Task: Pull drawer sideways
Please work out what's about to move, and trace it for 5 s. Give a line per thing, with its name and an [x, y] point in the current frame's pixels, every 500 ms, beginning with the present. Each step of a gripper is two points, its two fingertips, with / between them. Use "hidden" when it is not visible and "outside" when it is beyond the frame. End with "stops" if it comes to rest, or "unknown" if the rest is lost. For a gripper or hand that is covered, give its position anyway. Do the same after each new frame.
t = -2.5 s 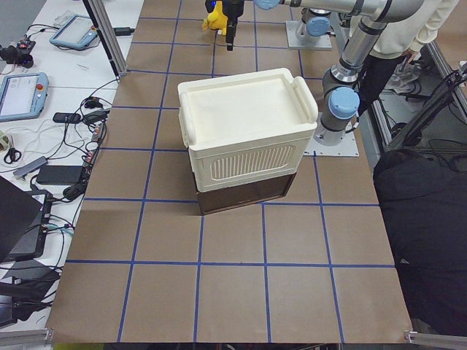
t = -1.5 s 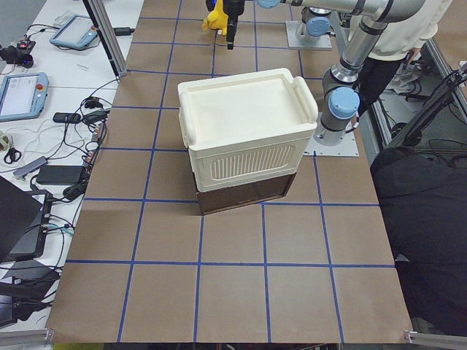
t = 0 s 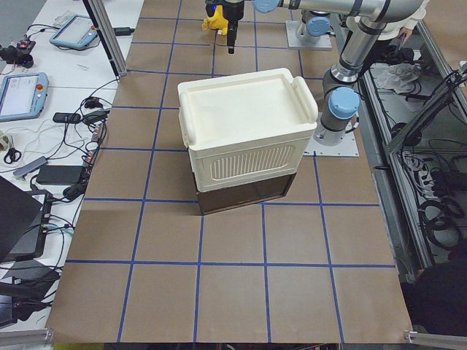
robot's left gripper: [232, 54]/[234, 41] [235, 79]/[237, 68] [238, 97]/[240, 91] [236, 107]/[240, 109] [230, 113]/[237, 118] [228, 120]/[236, 125] [229, 125]/[236, 129] [232, 128]/[234, 130] [231, 125]/[233, 127] [230, 120]/[232, 122] [230, 116]/[232, 118]

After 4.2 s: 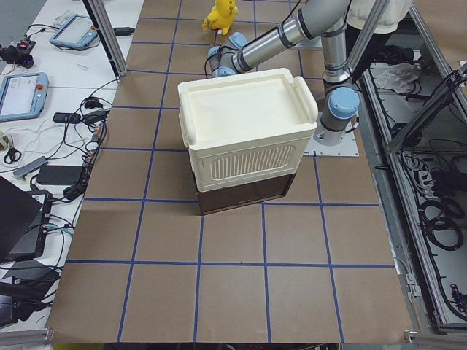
robot's left gripper: [231, 122]/[233, 124] [230, 118]/[232, 120] [229, 115]/[232, 117] [229, 112]/[231, 114] [227, 108]/[230, 110] [228, 106]/[230, 108] [227, 104]/[230, 107] [224, 90]/[230, 96] [233, 65]/[236, 62] [241, 48]/[242, 38] [230, 50]/[230, 36]

